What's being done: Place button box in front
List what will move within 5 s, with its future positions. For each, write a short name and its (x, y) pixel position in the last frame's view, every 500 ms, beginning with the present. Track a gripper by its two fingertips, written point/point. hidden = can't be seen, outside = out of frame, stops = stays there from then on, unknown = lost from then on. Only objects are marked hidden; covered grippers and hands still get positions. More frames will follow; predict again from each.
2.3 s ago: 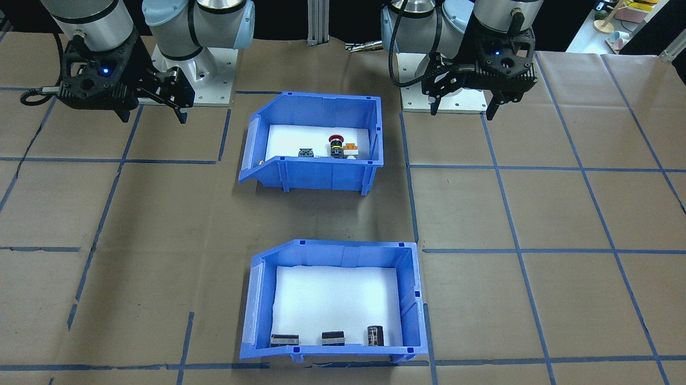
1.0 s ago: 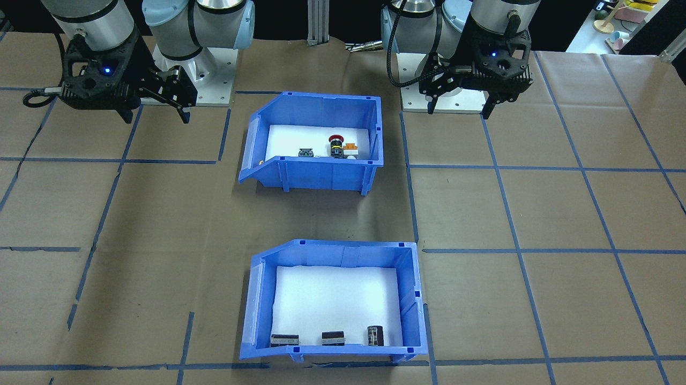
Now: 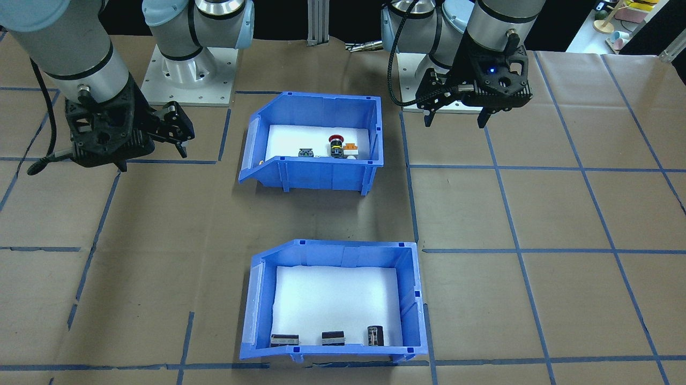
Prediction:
blue bin with black capacitors: (334, 302) (334, 302) (334, 302) (334, 302) (334, 302) (333, 302) (330, 303) (327, 304) (301, 304) (217, 300) (132, 297)
left gripper: (123, 171)/(183, 157) (152, 209)/(192, 192) (186, 244)/(206, 224) (295, 249)/(299, 227) (335, 260)/(336, 240) (359, 268)/(359, 250) (354, 268)/(354, 253) (350, 267)/(350, 256) (320, 265)/(320, 257) (225, 260)/(227, 253) (130, 256)/(133, 248)
right gripper: (428, 125)/(481, 127) (412, 117)/(456, 112) (395, 108)/(429, 97) (369, 89)/(379, 76) (360, 85)/(364, 72) (352, 84)/(354, 72) (349, 89)/(350, 78) (345, 94)/(346, 85) (340, 99)/(341, 92) (333, 107)/(334, 101) (326, 115)/(326, 109)

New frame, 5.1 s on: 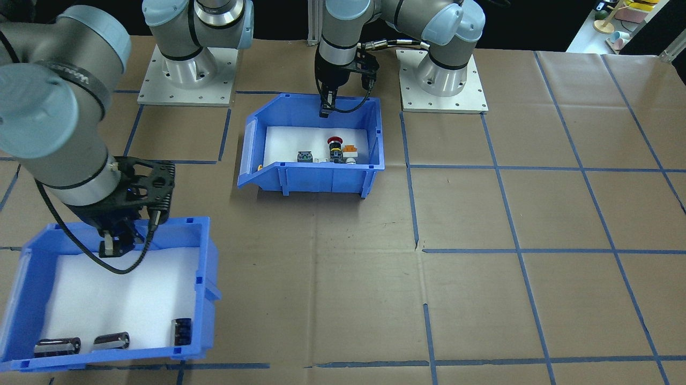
blue bin with push buttons: (315, 148) (332, 179) (334, 221) (314, 272) (310, 285) (307, 297) stops
blue bin with black capacitors: (115, 296) (100, 248) (94, 215) (100, 210) (100, 211) (101, 211) (107, 200) (116, 189) (147, 177) (181, 166) (226, 162)
left gripper: (110, 255)/(114, 247) (86, 208)/(89, 201) (74, 175)/(77, 169) (85, 169)/(87, 164) (87, 171)/(89, 165) (89, 172)/(91, 166) (99, 160)/(101, 154) (111, 148)/(114, 142) (147, 138)/(150, 133) (187, 130)/(189, 124) (242, 126)/(243, 121)
right gripper: (325, 117)/(325, 111) (340, 144)/(340, 139) (343, 183)/(343, 177) (328, 232)/(328, 225) (326, 249)/(326, 240) (324, 264)/(325, 253) (347, 225)/(365, 212) (370, 185)/(405, 171) (400, 145)/(446, 139) (425, 109)/(480, 110) (431, 96)/(485, 96)

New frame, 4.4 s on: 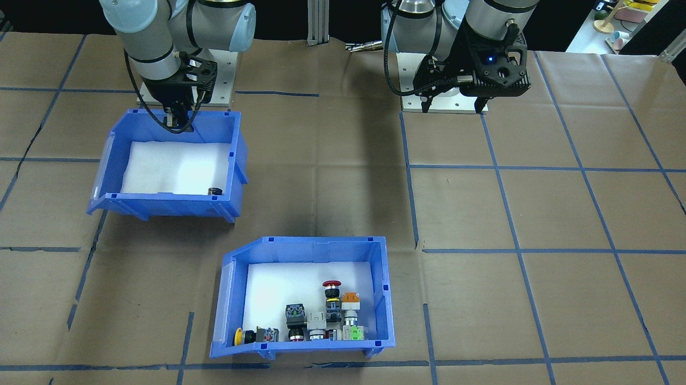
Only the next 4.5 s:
blue bin with black capacitors: (173, 167) (219, 162) (255, 162) (268, 164) (276, 166) (283, 168) stops
left gripper: (177, 130)/(179, 125) (234, 127)/(235, 121) (269, 128)/(269, 123) (274, 134)/(274, 126) (272, 140)/(272, 130) (270, 147)/(271, 134) (202, 155)/(216, 151) (144, 156)/(173, 159) (135, 145)/(177, 148) (126, 134)/(182, 136)
right gripper: (424, 111)/(479, 112) (430, 98)/(484, 98) (434, 91)/(486, 92) (436, 88)/(488, 89) (438, 86)/(490, 87) (439, 84)/(492, 85) (438, 82)/(491, 83) stops

